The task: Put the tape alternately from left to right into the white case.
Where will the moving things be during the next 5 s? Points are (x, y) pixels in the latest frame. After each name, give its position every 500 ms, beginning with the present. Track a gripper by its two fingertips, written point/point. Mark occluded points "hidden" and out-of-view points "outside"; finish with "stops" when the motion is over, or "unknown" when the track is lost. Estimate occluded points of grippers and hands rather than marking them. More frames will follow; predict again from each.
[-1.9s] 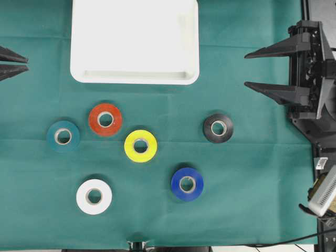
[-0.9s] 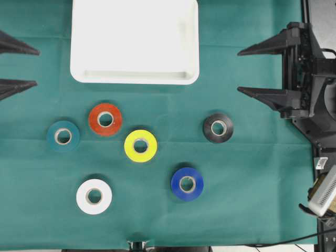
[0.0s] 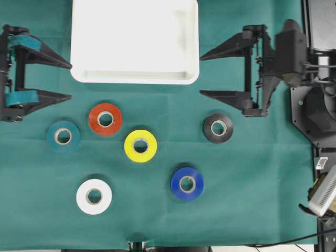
robot's left gripper: (70, 64)/(69, 101) (89, 72)/(90, 106) (90, 73)/(92, 106) (89, 74)/(91, 106) (90, 82)/(91, 114) stops
robot's right gripper: (203, 94)/(204, 58) (180, 101)/(183, 68) (175, 101)/(178, 69) (173, 102)/(179, 72) (169, 113)/(174, 84) (166, 130)/(170, 101) (163, 135)/(167, 105) (154, 142)/(158, 113) (146, 149)/(150, 121) (143, 151)/(146, 123) (138, 151)/(142, 124)

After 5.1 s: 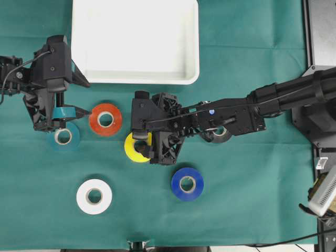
yellow tape roll: (141, 146) (140, 148) (142, 146) (150, 141) (151, 102) (163, 54) (170, 32) stops
robot's right gripper: (137, 150)/(142, 125) (139, 140)/(140, 135) (141, 138)/(141, 134) (149, 133)/(150, 129) (152, 94)/(153, 90) (165, 47)/(168, 43) (174, 20)/(176, 16) (168, 28)/(182, 9) (168, 30)/(183, 9) (161, 48)/(175, 25) (154, 88)/(161, 61)

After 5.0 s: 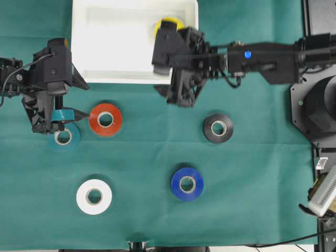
robot's left gripper: (89, 86)/(90, 118) (89, 86)/(90, 118) (89, 87)/(89, 118) (86, 90)/(85, 123) (68, 117)/(63, 149) (66, 115)/(63, 146) (67, 112)/(66, 142) (68, 113)/(67, 142) (68, 123)/(67, 131) (67, 122)/(67, 130) (64, 128)/(63, 136)
robot's right gripper: (154, 88)/(162, 60) (158, 125)/(160, 95) (161, 133)/(162, 103) stops

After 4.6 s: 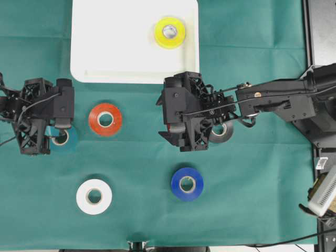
teal tape roll: (61, 137) (66, 130) (72, 118) (80, 82) (87, 47) (94, 18) (97, 12) (98, 15) (100, 19) stops
robot's left gripper: (66, 123)/(66, 131) (65, 128)/(64, 136) (80, 99)/(80, 108) (88, 43)/(89, 52) outside/(87, 6) (93, 1)/(96, 9) outside/(99, 4) outside/(101, 14) outside/(101, 14) (92, 14)/(99, 41) (94, 56)/(95, 85)

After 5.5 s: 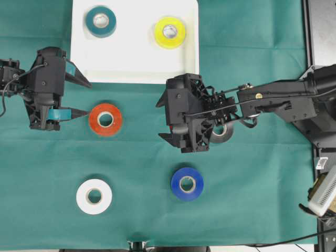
black tape roll: (218, 128) (218, 128) (218, 128) (218, 128) (218, 128) (218, 128) (217, 127) (216, 126) (214, 125) (202, 117) (186, 108)
robot's left gripper: (92, 85)/(89, 114) (91, 97)/(87, 125) (91, 97)/(87, 125) (91, 97)/(87, 126) (94, 98)/(90, 126) stops
robot's right gripper: (160, 137)/(160, 107) (160, 137)/(160, 107) (166, 139)/(166, 110) (191, 136)/(191, 106) (220, 131)/(219, 102) (221, 133)/(220, 105) (217, 131)/(216, 105) (216, 123)/(216, 111) (214, 118)/(214, 115) (211, 115)/(210, 112) (185, 99)/(185, 96)

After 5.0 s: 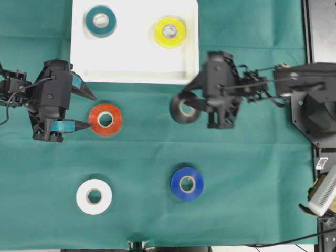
black tape roll: (186, 108) (170, 89) (155, 70) (142, 54) (139, 56) stops
robot's left gripper: (96, 98)/(93, 126) (96, 98)/(92, 126) (96, 98)/(92, 126) (96, 98)/(92, 126) (96, 98)/(92, 126) (96, 98)/(92, 126) (96, 98)/(92, 126) (96, 98)/(92, 126) (96, 98)/(92, 126) (96, 105)/(91, 133) (94, 150)/(85, 178)
robot's right gripper: (184, 98)/(185, 95) (154, 69)/(155, 65) (144, 47)/(145, 44) (143, 46)/(144, 43) (140, 57)/(147, 32) (139, 58)/(146, 34) (139, 74)/(144, 48) (156, 111)/(156, 84) (173, 124)/(171, 97) stops

